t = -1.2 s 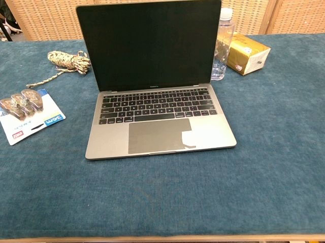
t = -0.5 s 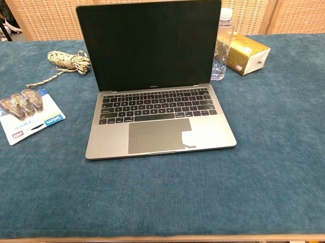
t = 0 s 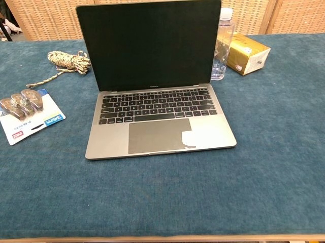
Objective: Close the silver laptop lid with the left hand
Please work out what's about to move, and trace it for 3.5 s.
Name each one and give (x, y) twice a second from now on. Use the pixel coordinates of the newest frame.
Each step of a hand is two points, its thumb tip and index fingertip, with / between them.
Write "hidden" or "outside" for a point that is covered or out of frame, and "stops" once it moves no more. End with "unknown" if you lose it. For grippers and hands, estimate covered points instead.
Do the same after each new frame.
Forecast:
silver laptop: (155, 82) (155, 82) (155, 82) (154, 84) (153, 92) (155, 106) (157, 118) (158, 122)
five-fingered robot hand: outside outside outside (146, 0)/(139, 17) (145, 7)/(138, 35) (149, 33)/(140, 66) (149, 65)/(141, 94) (148, 84)/(139, 110)

